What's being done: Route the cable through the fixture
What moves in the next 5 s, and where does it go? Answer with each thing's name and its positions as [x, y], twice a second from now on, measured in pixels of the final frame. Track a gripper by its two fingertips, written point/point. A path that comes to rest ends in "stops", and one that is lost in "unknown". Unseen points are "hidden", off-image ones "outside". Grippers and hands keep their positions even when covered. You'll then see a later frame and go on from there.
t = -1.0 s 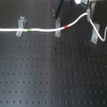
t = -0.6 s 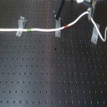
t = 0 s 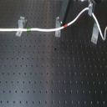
white cable with red and green marks: [64, 27] [63, 27] [63, 24] [64, 25] [63, 28] [61, 28] [59, 28] [58, 28] [57, 29] [58, 29] [59, 29]
robot gripper: [90, 16]/[91, 15] [91, 15]/[92, 15] [93, 14]/[94, 14] [95, 14]/[96, 14] [91, 15]/[92, 14] [88, 15]/[89, 14] [83, 14]/[84, 13] [82, 15]/[83, 14] [82, 17]/[83, 16] [84, 18]/[85, 17] [86, 19]/[87, 18]

